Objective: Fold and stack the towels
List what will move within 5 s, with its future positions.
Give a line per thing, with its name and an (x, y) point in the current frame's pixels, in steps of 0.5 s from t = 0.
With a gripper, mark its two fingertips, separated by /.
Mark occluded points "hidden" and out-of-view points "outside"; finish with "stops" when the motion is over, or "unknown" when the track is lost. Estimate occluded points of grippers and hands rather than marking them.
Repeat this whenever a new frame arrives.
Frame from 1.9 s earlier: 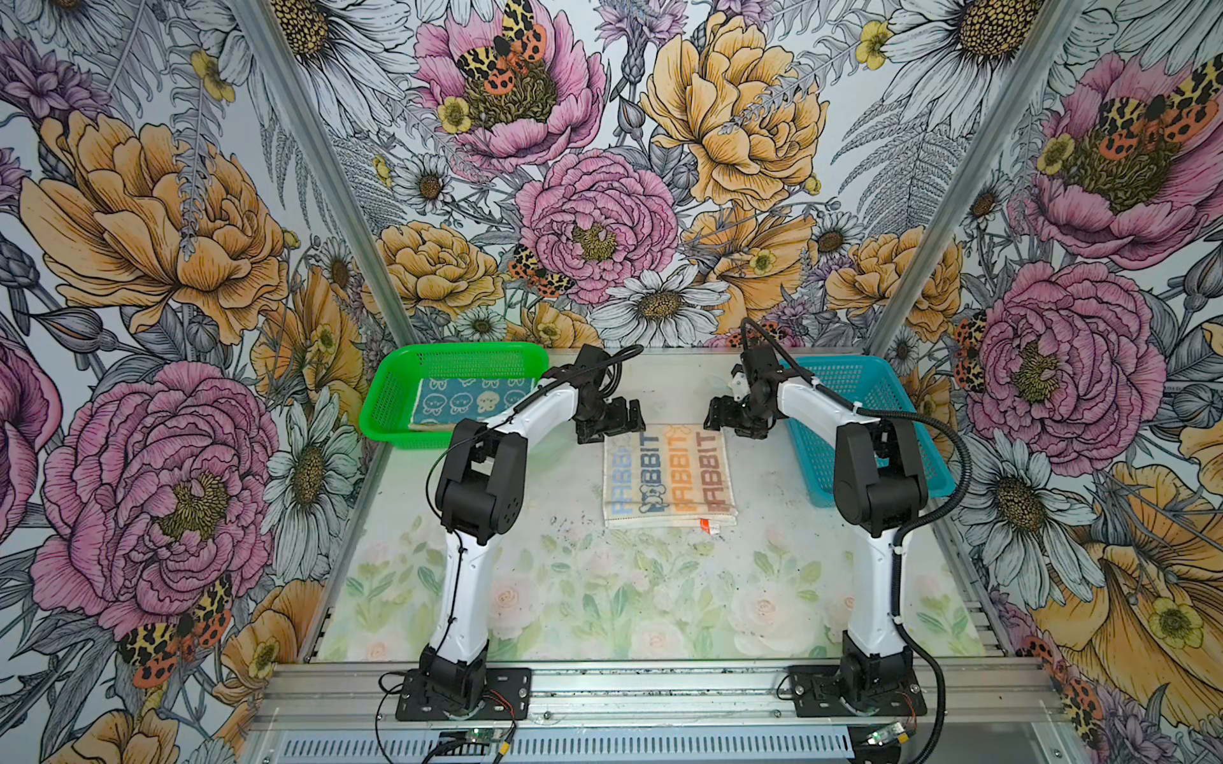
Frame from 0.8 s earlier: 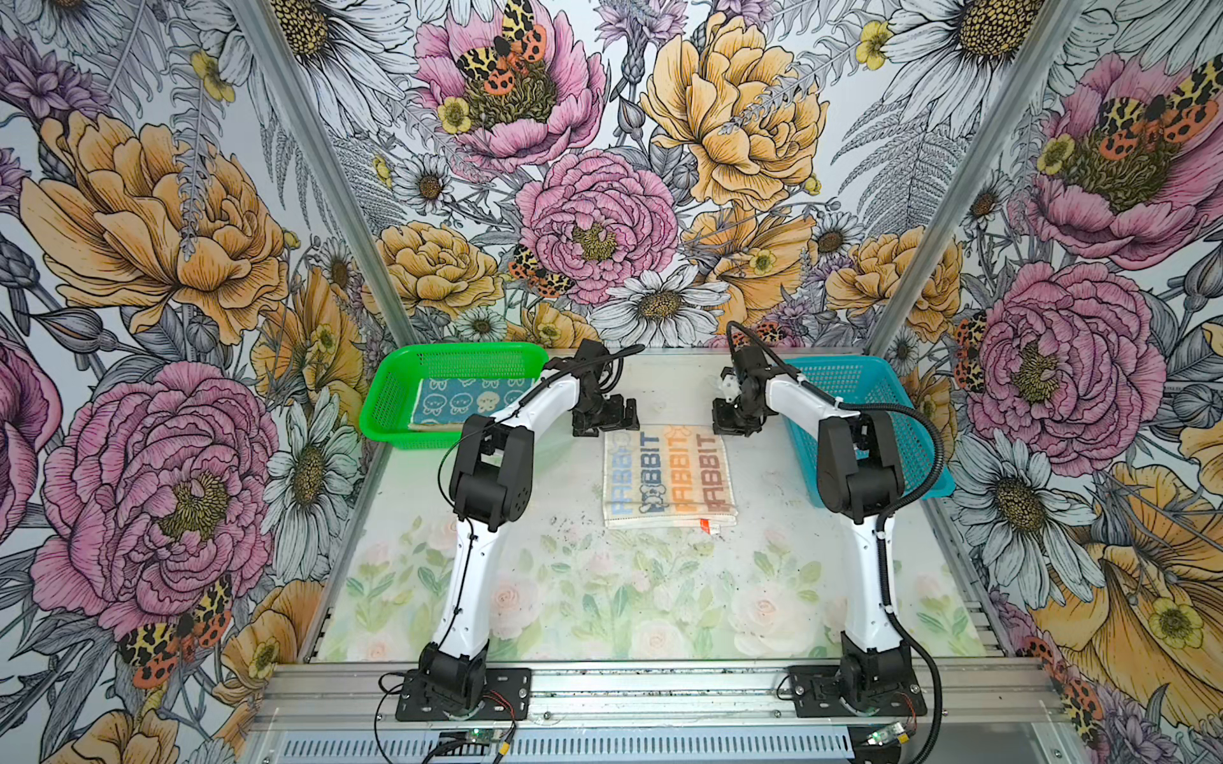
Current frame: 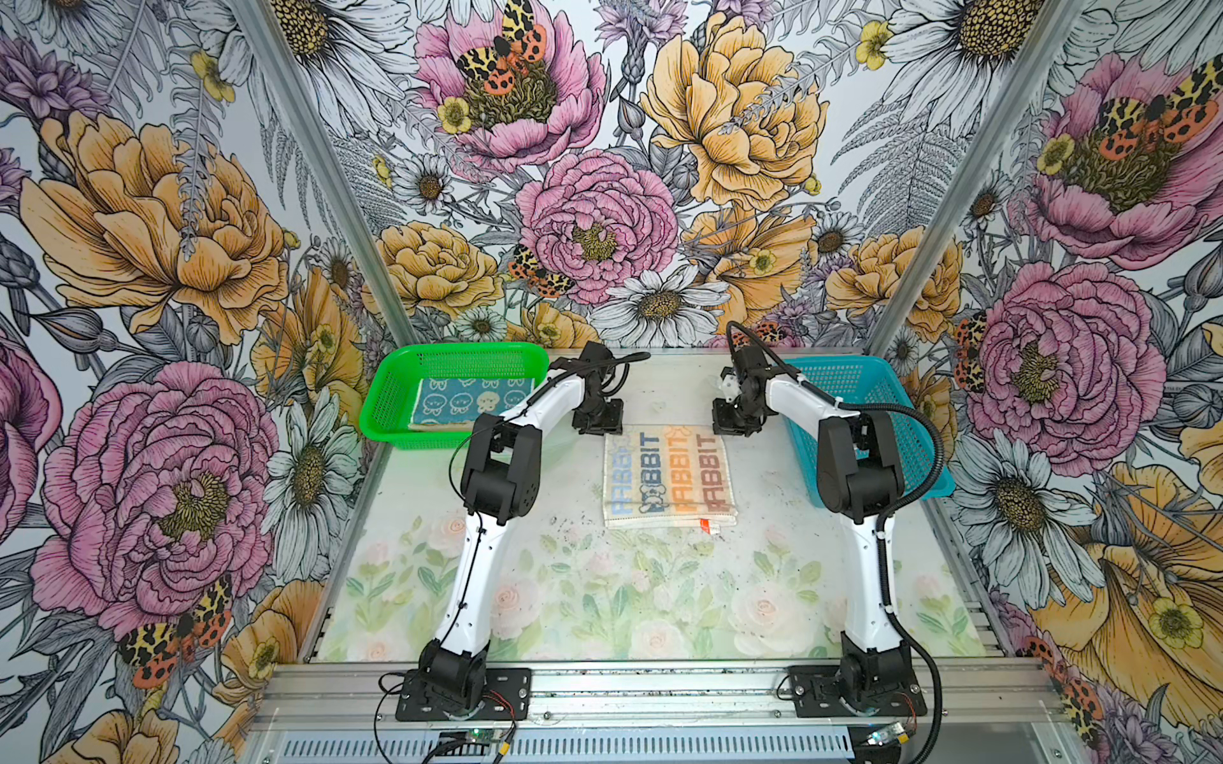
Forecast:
cream towel with RABBIT lettering: (667, 476) (667, 476) (667, 476) (667, 472) (673, 385) (673, 395) (673, 463) (669, 453) (660, 498) (653, 480) (650, 473)
left gripper: (621, 432)/(596, 435) (615, 432)/(606, 434) (613, 430)/(606, 432) (613, 427)/(606, 428) (613, 357)/(607, 362) (603, 374)/(597, 379) (598, 439)/(593, 444) (596, 441)/(590, 447) (590, 457)/(584, 462) (606, 426)/(598, 428) (605, 420)/(597, 423)
right gripper: (717, 430)/(726, 434) (717, 430)/(726, 434) (717, 430)/(726, 434) (717, 423)/(725, 427) (735, 366)/(740, 372) (759, 362)/(763, 370) (748, 415)/(752, 422) (739, 428)/(743, 436) (730, 442)/(735, 448) (707, 427)/(715, 431) (709, 426)/(716, 429)

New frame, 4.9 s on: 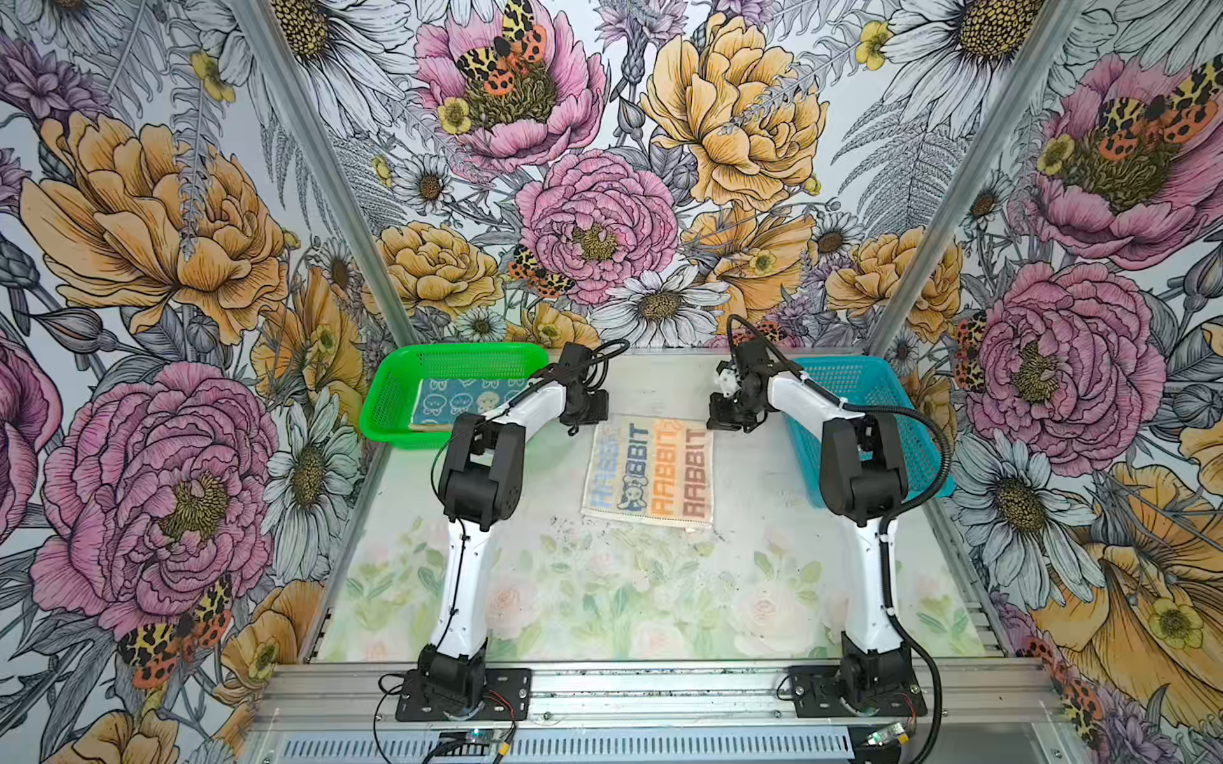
cream towel with RABBIT lettering: (650, 472) (650, 478) (650, 487) (650, 494) (650, 498) stops
left gripper: (606, 418)/(598, 422) (600, 430)/(592, 432) (597, 445)/(589, 448) (594, 461)/(586, 465) (593, 477)/(585, 481) (592, 486)/(585, 490) (591, 494)/(583, 497) (592, 498)/(584, 502) (598, 500)/(587, 505) (614, 496)/(596, 506) (629, 493)/(605, 507)
right gripper: (709, 424)/(717, 428) (707, 435)/(715, 439) (709, 453)/(716, 458) (711, 471)/(717, 476) (713, 488)/(718, 494) (713, 499)/(719, 505) (711, 512)/(717, 518) (711, 514)/(717, 520) (707, 515)/(714, 521) (693, 513)/(705, 521) (679, 511)/(696, 521)

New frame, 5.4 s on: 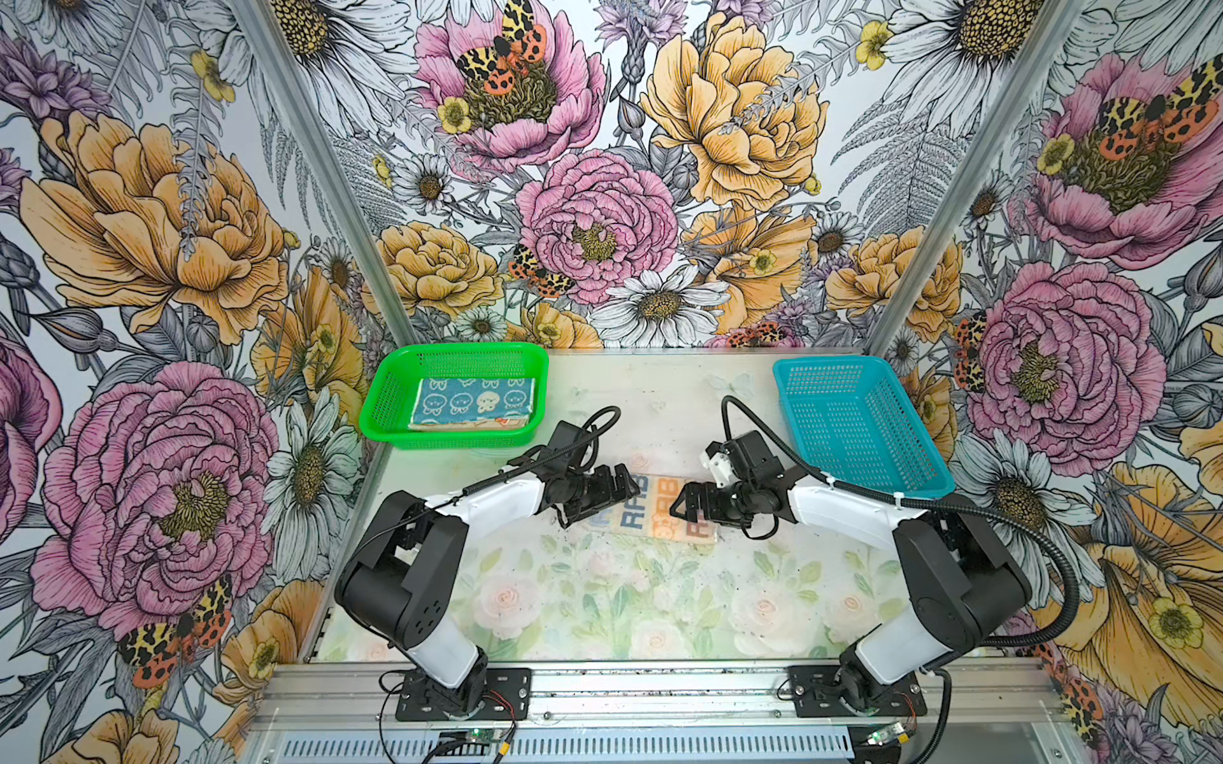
cream towel with RABBIT lettering: (650, 506) (651, 504) (652, 501) (652, 499) (652, 499) (655, 497) (657, 497) (657, 497) (657, 494) (638, 478) (606, 452)
left gripper: (640, 491)/(611, 508) (640, 481)/(610, 500) (641, 472)/(610, 491) (641, 480)/(611, 499) (640, 502)/(610, 521) (636, 470)/(604, 489) (627, 484)/(602, 497) (622, 493)/(607, 500) (615, 496)/(606, 500) (601, 475)/(594, 478) (581, 439)/(573, 441)
right gripper: (669, 510)/(690, 521) (669, 487)/(691, 498) (671, 470)/(694, 479) (671, 484)/(694, 494) (669, 514)/(692, 523) (688, 499)/(711, 510) (693, 494)/(714, 505) (688, 496)/(709, 506) (672, 494)/(693, 503) (666, 488)/(688, 498) (662, 481)/(685, 490)

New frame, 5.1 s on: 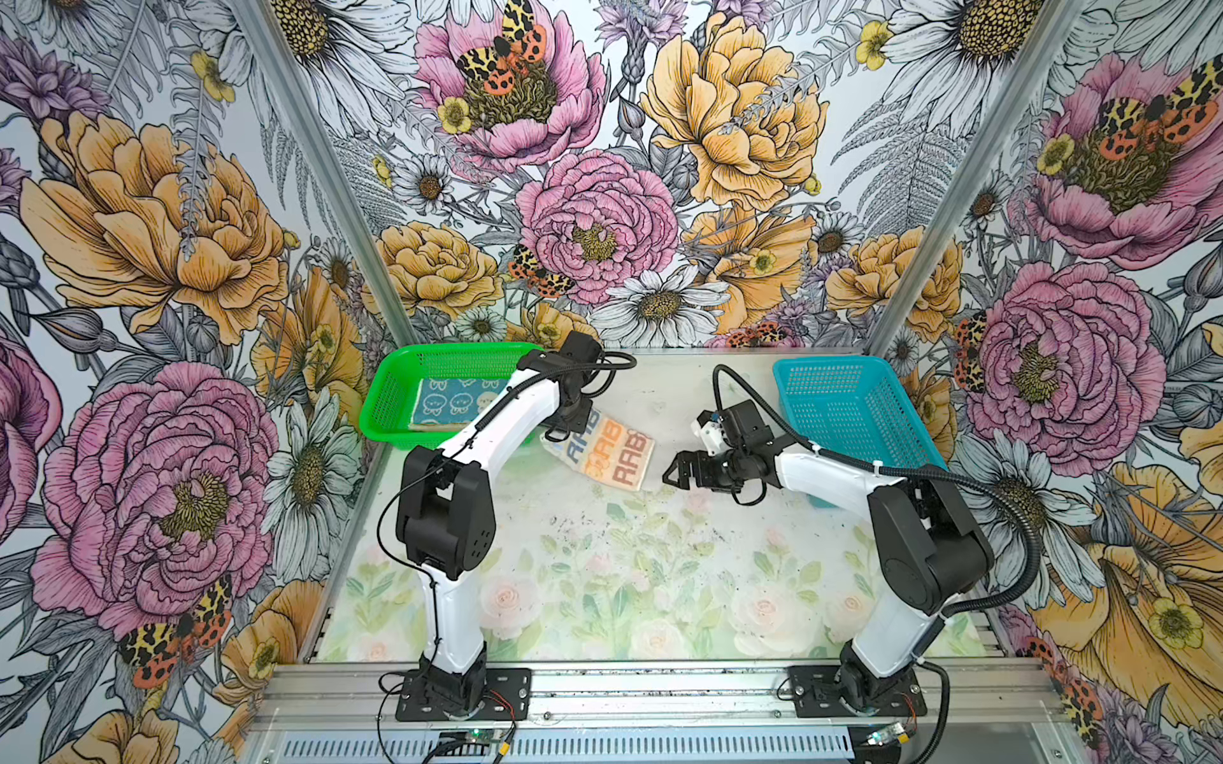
cream towel with RABBIT lettering: (600, 447) (556, 399) (527, 380) (515, 383) (494, 393) (491, 394) (487, 395) (483, 396) stops
left gripper: (577, 432)/(569, 434) (541, 390)/(533, 392) (499, 376)/(491, 378) (489, 380)/(481, 382) (472, 385)/(464, 387) (470, 385)/(462, 387) (468, 392)/(460, 393) (466, 391)/(455, 394) (466, 379)/(447, 387) (514, 356)/(502, 371) (616, 369)/(610, 389)
right gripper: (661, 479)/(684, 489) (621, 420)/(646, 437) (592, 411)/(617, 428) (585, 410)/(609, 425) (585, 414)/(608, 430) (584, 414)/(607, 430) (582, 413)/(605, 428) (586, 412)/(608, 427) (597, 410)/(619, 423) (688, 392)/(699, 408) (766, 421)/(774, 436)

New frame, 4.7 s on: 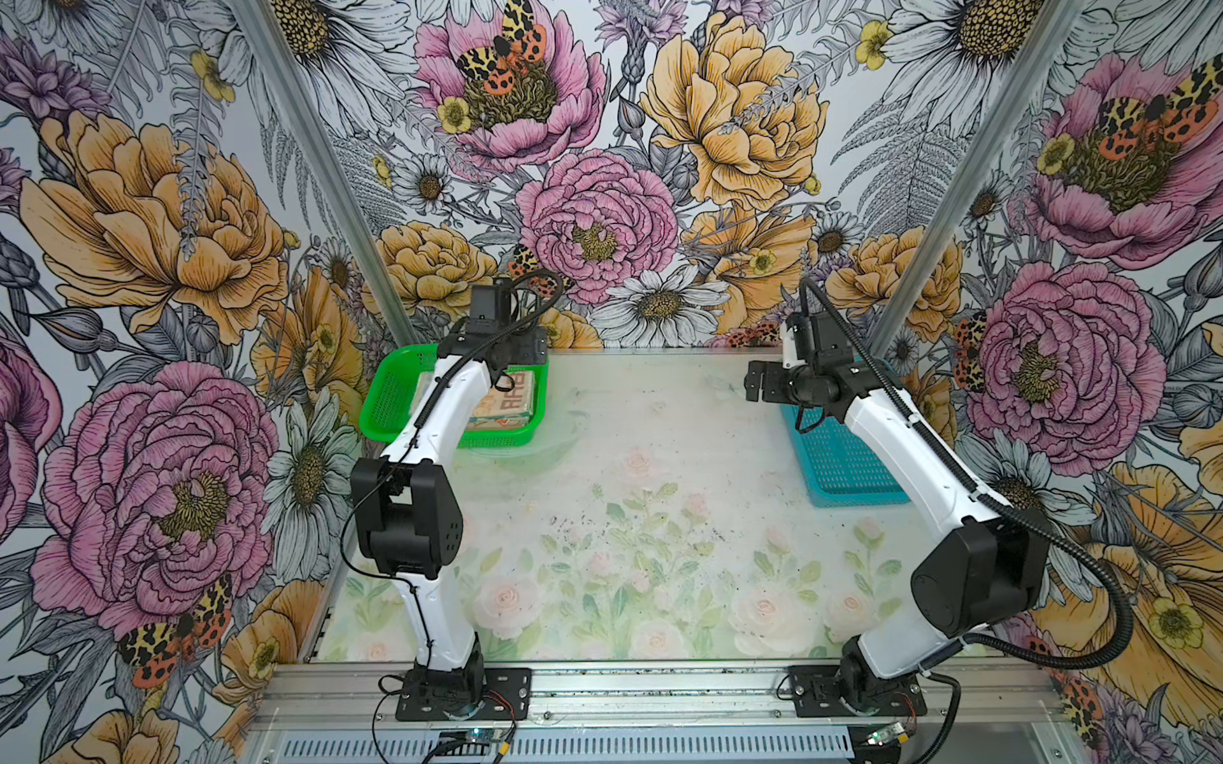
teal plastic basket: (860, 428) (860, 428) (866, 439) (803, 434) (718, 417) (690, 417) stops
left gripper: (547, 344)/(541, 363) (663, 386)/(655, 407) (663, 401)/(655, 422) (640, 413)/(633, 434) (596, 416)/(591, 438) (578, 415)/(574, 438) (573, 413)/(569, 436) (550, 427)/(539, 446) (517, 448)/(493, 459) (515, 455)/(485, 461) (512, 462)/(476, 462)
right gripper: (745, 380)/(749, 399) (780, 449)/(791, 460) (785, 456)/(795, 462) (730, 453)/(740, 458) (647, 438)/(657, 443) (616, 438)/(627, 444) (611, 434)/(623, 441) (675, 423)/(690, 435) (779, 425)/(798, 439) (788, 448)/(813, 457) (797, 470)/(829, 476)

